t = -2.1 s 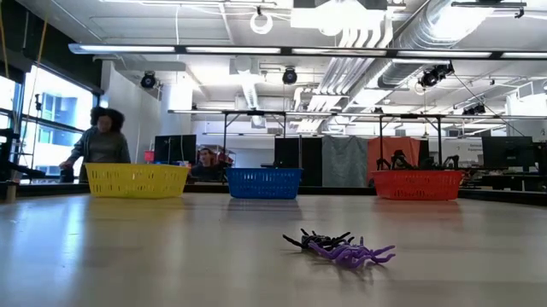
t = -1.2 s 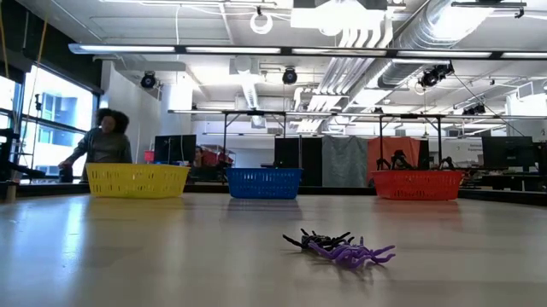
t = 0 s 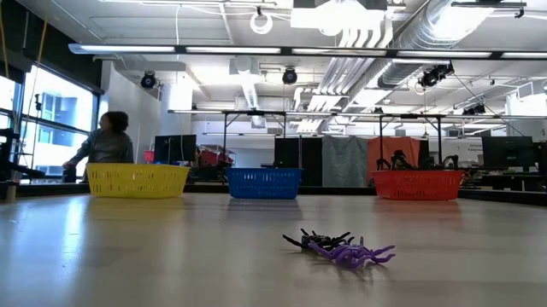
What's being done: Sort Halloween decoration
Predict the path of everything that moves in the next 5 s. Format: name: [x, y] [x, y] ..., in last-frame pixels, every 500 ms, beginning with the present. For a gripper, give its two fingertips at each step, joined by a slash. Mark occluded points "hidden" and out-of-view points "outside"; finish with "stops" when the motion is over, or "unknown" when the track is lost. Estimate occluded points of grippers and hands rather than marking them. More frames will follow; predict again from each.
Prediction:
green toy spider: hidden hidden hidden [179, 71] [112, 84] hidden hidden hidden hidden hidden hidden
robot's left gripper: outside outside outside [198, 88]/[198, 88] [130, 119]/[130, 119] [123, 147]/[123, 147] [133, 144]/[136, 145] [142, 148]/[146, 145] outside outside outside
robot's right gripper: outside outside outside outside outside/[385, 4] outside/[382, 9] [392, 2]/[387, 13] outside/[405, 10] outside/[452, 29] [368, 128]/[361, 152] [377, 238]/[370, 246]

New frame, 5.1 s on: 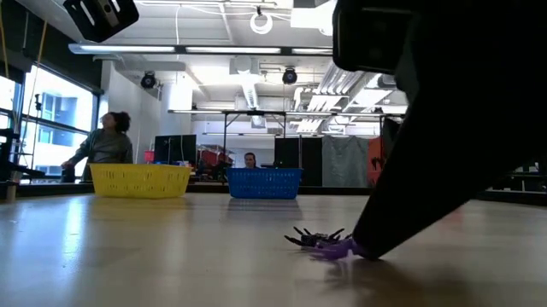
purple toy spider: [344, 249] [308, 240] [318, 177] [327, 125] hidden hidden hidden hidden hidden hidden hidden
black toy spider: [317, 240] [296, 233] stops
robot's right gripper: [363, 246]/[360, 253] [333, 249]/[334, 249] [345, 256]/[345, 256] [320, 88]/[320, 88] [306, 90]/[306, 90] [291, 130]/[291, 130] [288, 128]/[288, 128] [276, 162]/[276, 162] [273, 162]/[273, 162] [272, 165]/[277, 167] [272, 130]/[281, 137]

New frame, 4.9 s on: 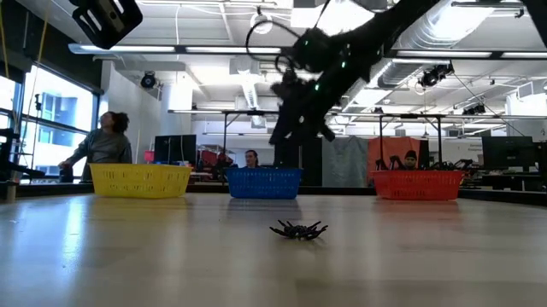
black toy spider: [299, 231] [299, 231] [299, 231] [298, 231] [293, 229] [303, 226] [355, 167] [403, 112] [412, 125] [408, 148] hidden
robot's left gripper: outside outside outside outside outside outside outside outside [207, 11]/outside [225, 34]/[225, 20] [230, 37]/[230, 25]
robot's right gripper: [270, 146]/[280, 152] [324, 55]/[328, 70] [336, 105]/[337, 118] [308, 209]/[308, 211] [307, 247]/[308, 245] [310, 245]/[310, 245] [336, 156]/[336, 156] [409, 98]/[409, 98] [411, 117]/[411, 117] [411, 155]/[411, 155] [421, 174]/[421, 174]

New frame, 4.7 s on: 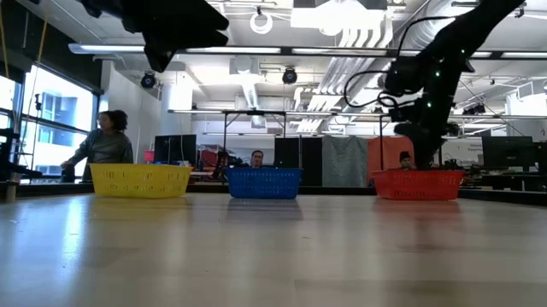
robot's left gripper: [227, 37]/[228, 24] [230, 37]/[230, 25] [224, 34]/[225, 23] [187, 50]/[187, 42] [168, 106]/[169, 99] [171, 98]/[172, 91] [175, 90]/[176, 82] [178, 82]/[179, 71] [173, 75]/[173, 63] [171, 72]/[171, 59] [171, 72]/[171, 59]
robot's right gripper: [415, 167]/[415, 167] [416, 172]/[418, 171] [376, 124]/[380, 129] [381, 56]/[381, 65] [421, 84]/[416, 97] [449, 130]/[442, 141] [461, 156]/[453, 164] [477, 159]/[466, 169] [495, 180]/[484, 186] [483, 70]/[470, 88] [486, 29]/[472, 50]

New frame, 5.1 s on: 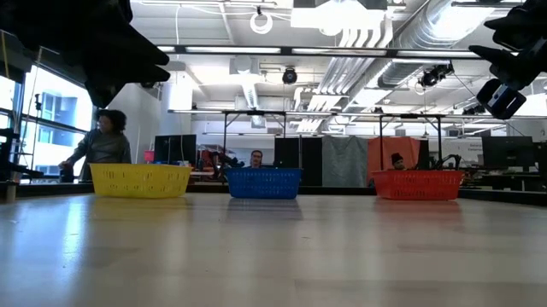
robot's left gripper: [170, 72]/[169, 59] [155, 65]/[148, 51] [104, 109]/[93, 96] [55, 122]/[37, 109] [57, 76]/[36, 61] [11, 41]/outside outside outside outside stops

